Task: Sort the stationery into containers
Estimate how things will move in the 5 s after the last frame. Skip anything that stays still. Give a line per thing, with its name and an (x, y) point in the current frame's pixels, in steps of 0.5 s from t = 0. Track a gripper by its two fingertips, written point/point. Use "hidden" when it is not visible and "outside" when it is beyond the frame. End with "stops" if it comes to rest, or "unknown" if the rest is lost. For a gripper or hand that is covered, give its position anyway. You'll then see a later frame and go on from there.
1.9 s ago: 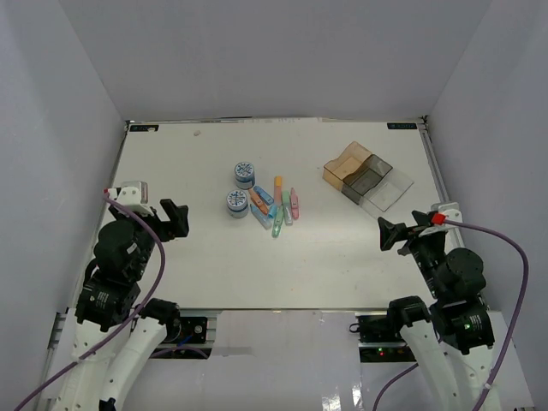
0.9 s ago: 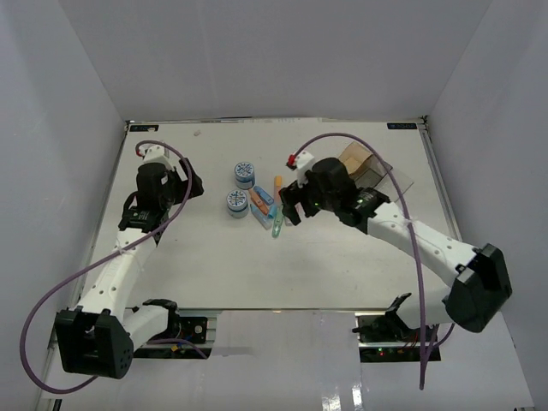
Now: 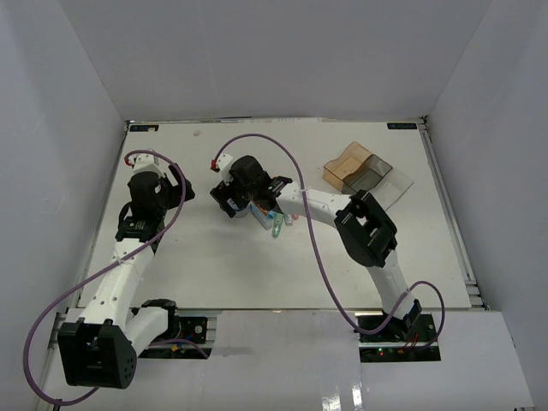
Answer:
round jar with blue patterned lid: (237, 203) (237, 203) (237, 203) (238, 203) (241, 197) (348, 144) (356, 152) stops
robot's right gripper: (222, 207)/(238, 189) (226, 205)/(242, 187) (226, 204)/(243, 186) (228, 207)/(242, 193) (232, 201)/(245, 188) (340, 132)/(360, 129) (348, 148)/(367, 146) (348, 151)/(366, 149) (349, 148)/(368, 147) (342, 148)/(366, 144) (254, 165)/(270, 148)

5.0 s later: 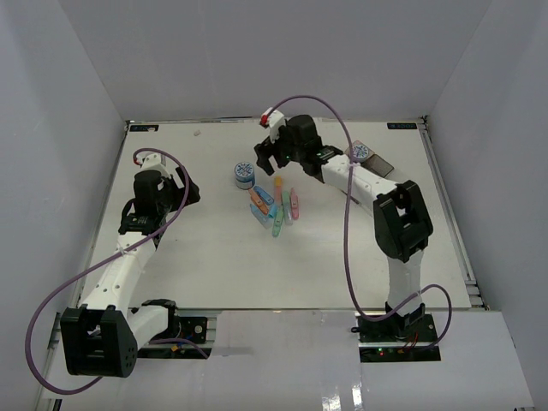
round jar with blue patterned lid: (244, 175) (244, 175) (244, 175) (244, 175) (270, 159) (342, 152) (342, 163) stops
robot's right gripper: (259, 163)/(275, 146) (237, 182)/(251, 165) (237, 177)/(252, 160) (235, 178)/(249, 163) (248, 170)/(261, 157) (338, 146)/(357, 141) (335, 157)/(353, 152) (331, 160)/(355, 154) (288, 178)/(306, 172) (283, 208)/(291, 206) (282, 208)/(290, 207)

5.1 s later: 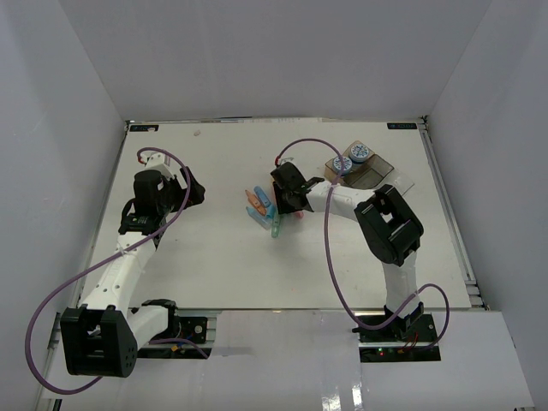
green highlighter: (286, 207) (290, 197) (351, 174) (375, 179) (368, 183) hidden (368, 183) stops
orange highlighter: (275, 190) (275, 190) (275, 190) (275, 190) (275, 190) (275, 190) (275, 190) (278, 189) (308, 165) (331, 163) (350, 172)
robot's right gripper: (282, 209)/(291, 207) (285, 206)/(291, 204) (353, 172)/(359, 174) (370, 175)/(379, 181) (359, 168)/(374, 177) (283, 158)/(299, 156) (269, 187)/(283, 185) (273, 187)/(278, 186) (277, 168)/(282, 168) (368, 160)/(374, 163) (368, 167)/(378, 174)

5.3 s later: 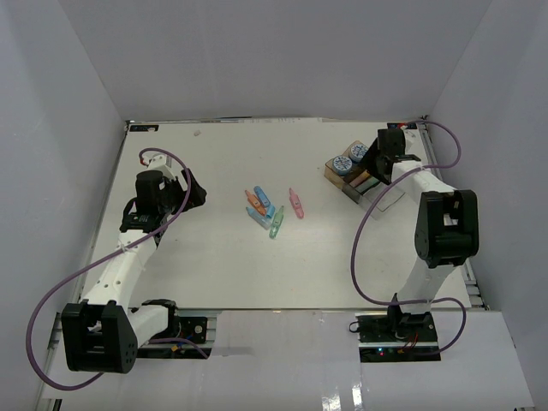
blue highlighter: (259, 218) (259, 218) (259, 218) (259, 218) (258, 215) (256, 202) (254, 187) (255, 181) (255, 177) (255, 178) (250, 178)
robot's left gripper: (179, 198)/(204, 191) (178, 199)/(203, 191) (176, 199)/(201, 191) (176, 199)/(201, 191) (177, 198)/(201, 191) (185, 187)/(207, 181) (225, 185)/(242, 184) (245, 187)/(261, 186) (254, 184)/(266, 184) (258, 181)/(264, 181) (258, 182)/(261, 183)
robot's right gripper: (363, 166)/(378, 176) (286, 185)/(302, 176) (260, 230)/(267, 222) (262, 229)/(269, 220) (263, 229)/(267, 224) (256, 208)/(262, 204) (256, 204)/(262, 201) (256, 197)/(262, 194) (254, 198)/(260, 194) (253, 199)/(259, 196) (253, 210)/(271, 201)

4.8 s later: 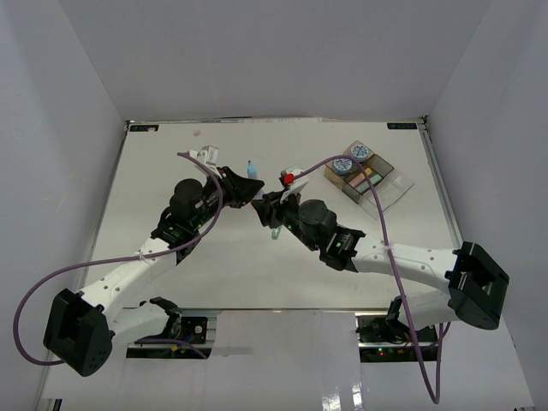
blue highlighter: (254, 178) (242, 177) (225, 180) (217, 185) stops
robot's left gripper: (259, 181)/(262, 181) (247, 183)/(250, 184) (221, 189)/(225, 190) (214, 192)/(219, 193) (214, 192)/(219, 193) (215, 192)/(219, 193) stops
robot's right gripper: (252, 201)/(262, 196) (267, 215)/(291, 204) (258, 196)/(283, 192) (267, 207)/(279, 206) (268, 207)/(277, 207) (270, 206)/(275, 206) (275, 208)/(278, 208) (269, 207)/(271, 207) (269, 211)/(272, 210) (269, 211)/(276, 207) (267, 209)/(281, 207)

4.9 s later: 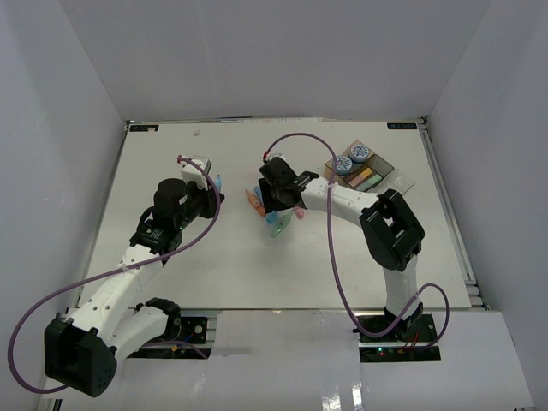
blue highlighter: (217, 188) (217, 188) (217, 188) (222, 190) (244, 176) (255, 173) stops
blue highlighter cap: (271, 218) (271, 218) (274, 218) (275, 210) hidden (271, 137) (257, 141) (256, 142) (254, 142) (254, 146) (253, 153)
robot's left gripper: (219, 194)/(223, 195) (219, 194)/(223, 195) (219, 194)/(223, 195) (225, 195)/(229, 196) (250, 170)/(253, 173) (263, 180)/(265, 183) (258, 174)/(261, 177) stops
robot's right gripper: (268, 208)/(281, 205) (268, 214)/(279, 214) (269, 214)/(277, 214) (271, 209)/(277, 208) (276, 135)/(283, 134) (265, 133)/(272, 132) (250, 144)/(257, 142) (249, 145)/(256, 143) (249, 141)/(256, 139) (248, 144)/(255, 142) (247, 152)/(254, 150)

